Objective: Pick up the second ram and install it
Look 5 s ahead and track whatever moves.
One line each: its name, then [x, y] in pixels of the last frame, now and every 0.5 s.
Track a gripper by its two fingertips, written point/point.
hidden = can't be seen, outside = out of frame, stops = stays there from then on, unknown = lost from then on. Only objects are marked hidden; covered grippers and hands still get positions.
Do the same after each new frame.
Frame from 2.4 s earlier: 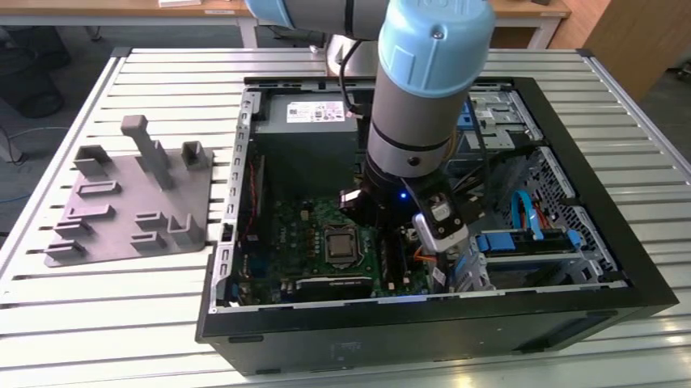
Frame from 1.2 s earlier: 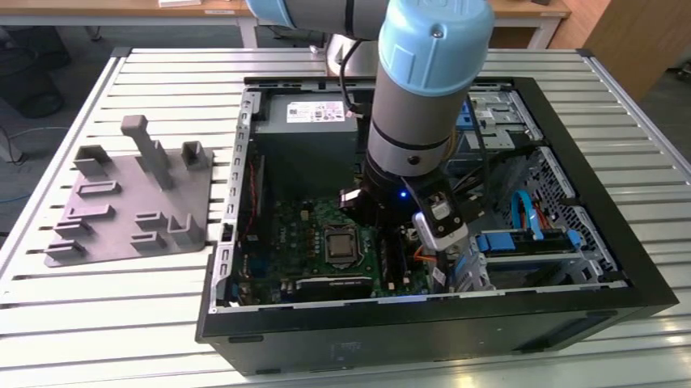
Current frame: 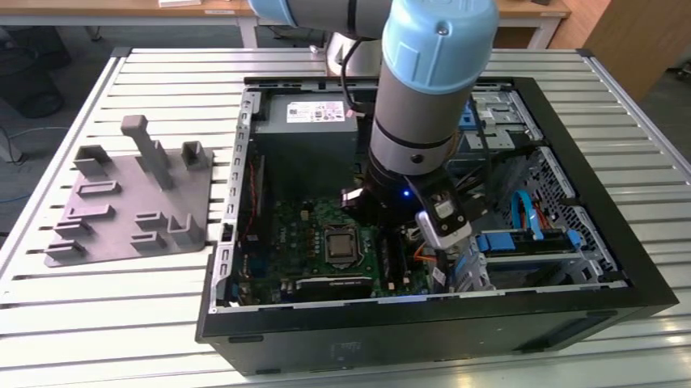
gripper: [387, 237]/[385, 237] [389, 237]/[386, 237] [390, 237]/[387, 237] [390, 237]/[387, 237] [389, 238]/[386, 238] [389, 239]/[386, 239] [389, 239]/[386, 239] [392, 238]/[384, 238] [394, 230]/[386, 230] [393, 221]/[391, 221] [393, 216]/[393, 216]

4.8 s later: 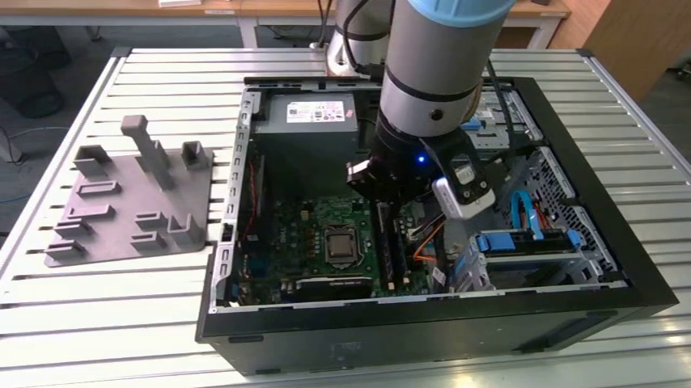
gripper: [393, 217]/[393, 217] [393, 216]/[393, 216] [393, 216]/[393, 216] [393, 216]/[393, 216] [391, 217]/[391, 217] [388, 208]/[388, 208] [385, 199]/[384, 199] stops

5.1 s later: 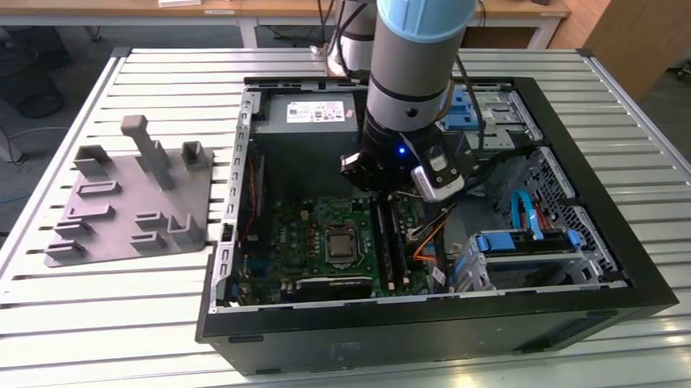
gripper: [383, 204]/[383, 204] [384, 215]/[384, 215] [386, 227]/[386, 227] [388, 240]/[388, 240] [390, 251]/[390, 251] [391, 258]/[391, 258] [391, 263]/[391, 263] [392, 267]/[392, 267] [393, 264]/[392, 264] [393, 263]/[393, 263] [393, 258]/[393, 258]

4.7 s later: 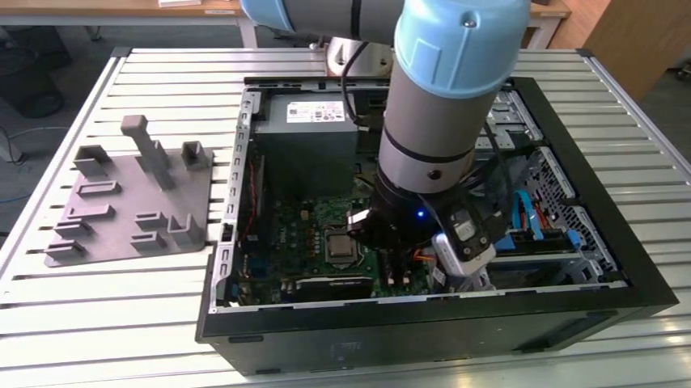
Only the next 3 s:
gripper: [393, 261]/[393, 261] [392, 252]/[392, 252] [390, 237]/[389, 237] [388, 225]/[387, 225] [389, 216]/[389, 216] stops

